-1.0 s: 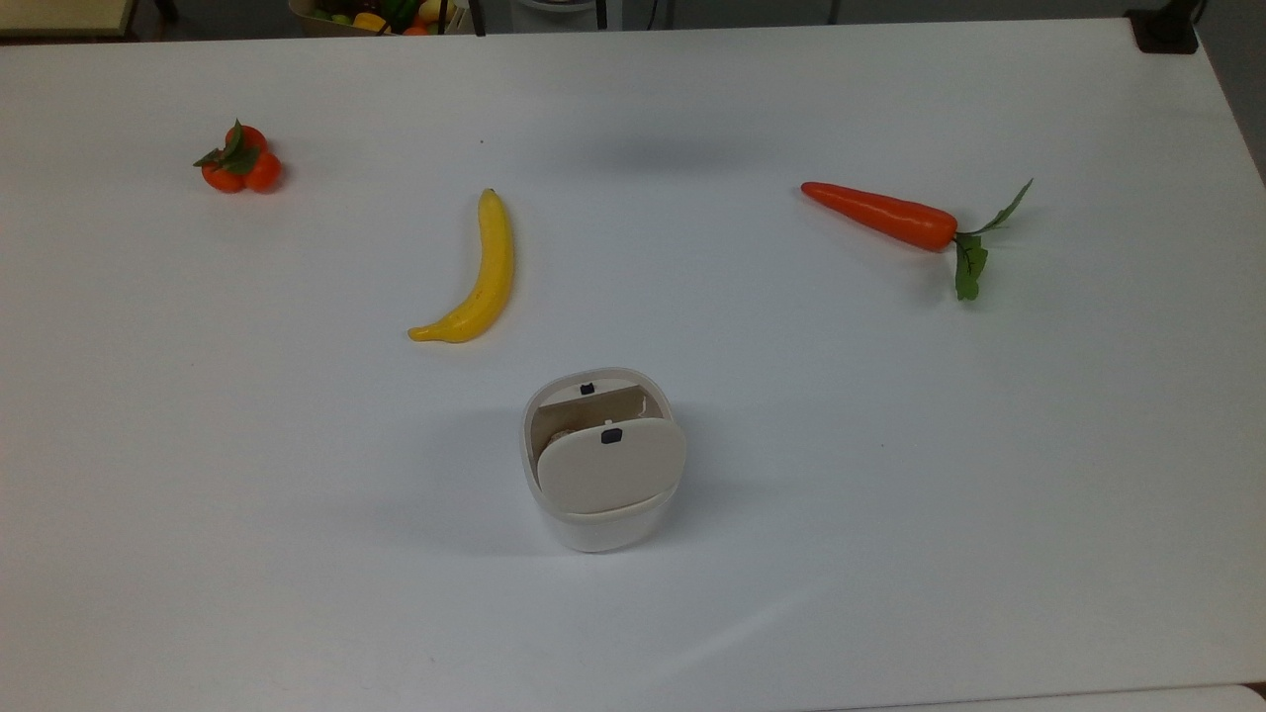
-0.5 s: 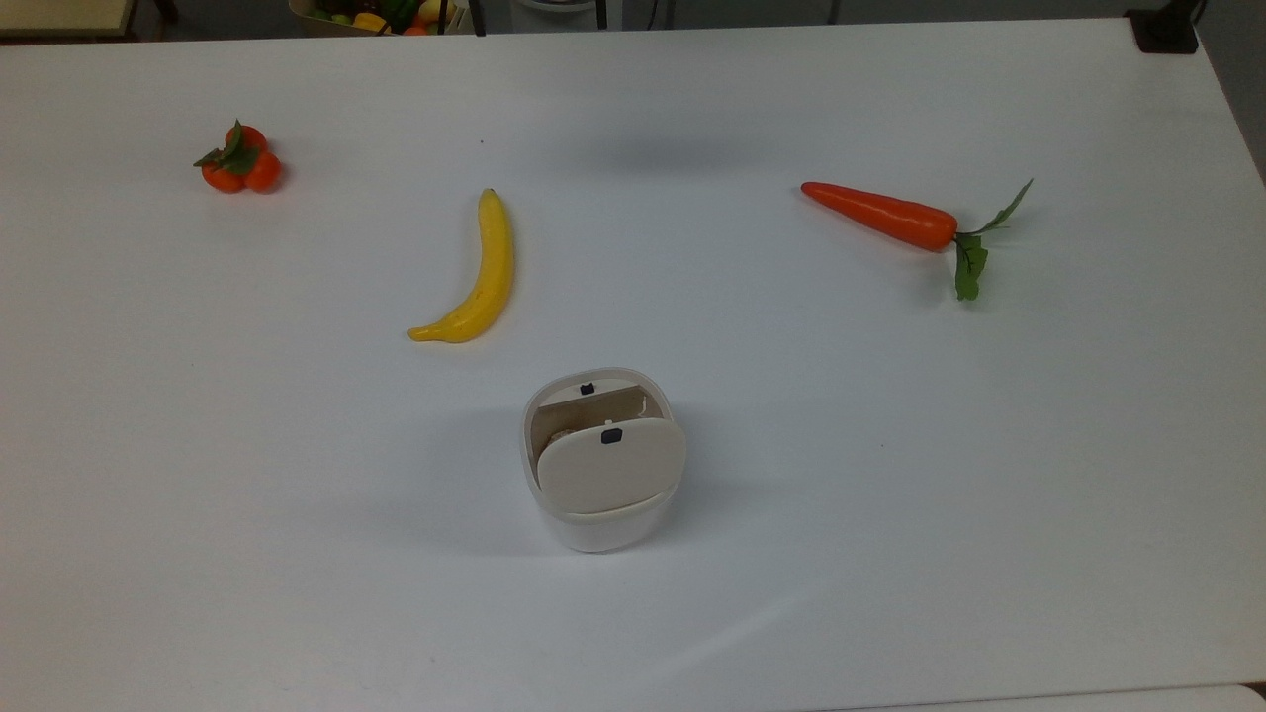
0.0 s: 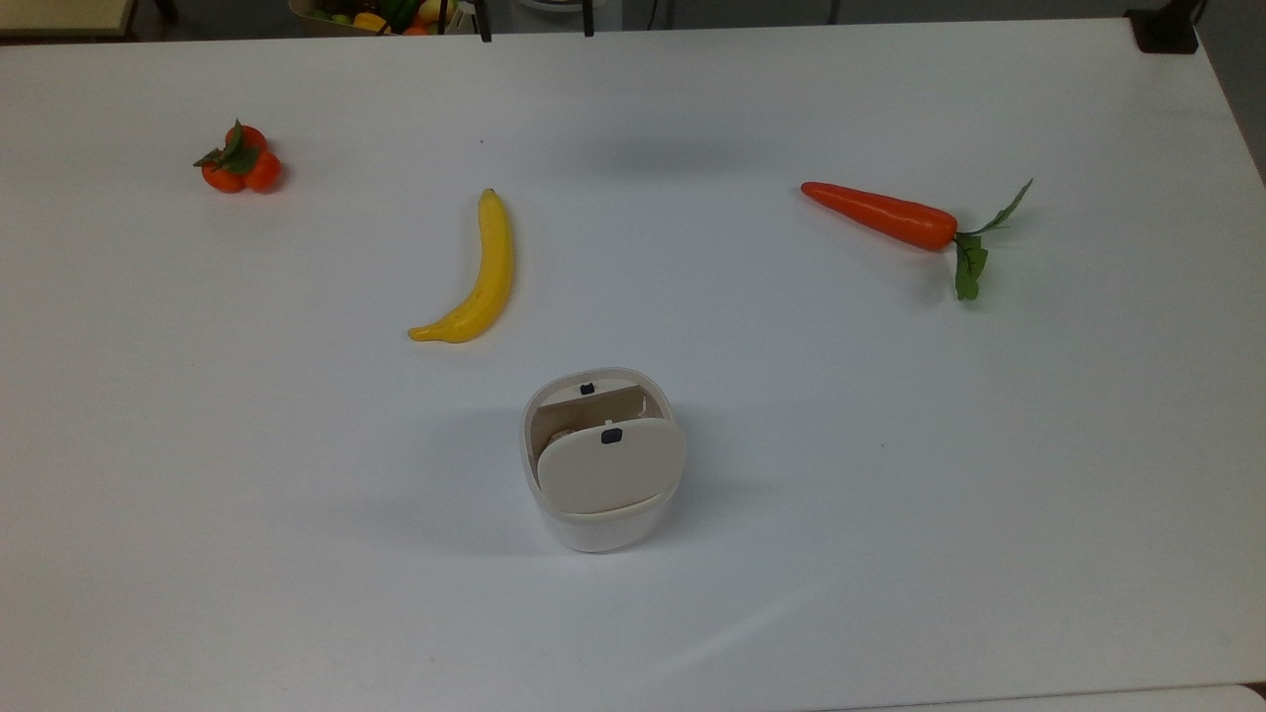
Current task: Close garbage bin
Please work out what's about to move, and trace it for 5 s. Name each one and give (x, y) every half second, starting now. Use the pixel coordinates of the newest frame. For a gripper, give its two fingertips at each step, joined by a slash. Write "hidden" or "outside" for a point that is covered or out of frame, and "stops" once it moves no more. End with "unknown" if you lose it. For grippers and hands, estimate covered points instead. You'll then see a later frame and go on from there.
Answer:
gripper: (495, 47)/(586, 41) (541, 57)/(557, 56) (554, 67)/(555, 67) (561, 87)/(563, 87) (552, 138)/(553, 138) (544, 189)/(546, 189) (545, 269)/(546, 269) (583, 365)/(584, 365) (598, 422)/(599, 422) (602, 453)/(603, 453) (601, 454)/(603, 454)

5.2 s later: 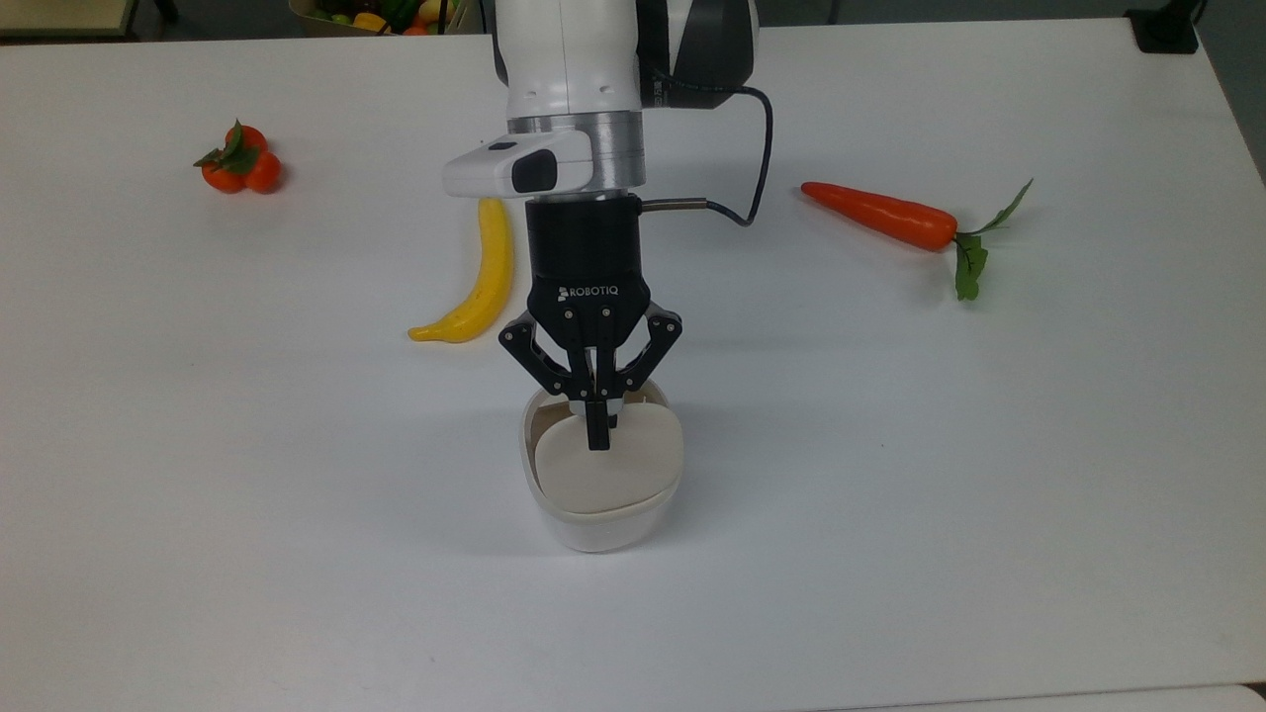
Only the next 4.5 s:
gripper: (598, 451)/(600, 451) (588, 422)/(589, 422) (589, 411)/(590, 411) (590, 410)/(591, 410) (591, 411)/(592, 411) (591, 412)/(592, 412) (584, 388)/(585, 388) (546, 250)/(575, 250) (484, 78)/(591, 75) (481, 28)/(590, 24)

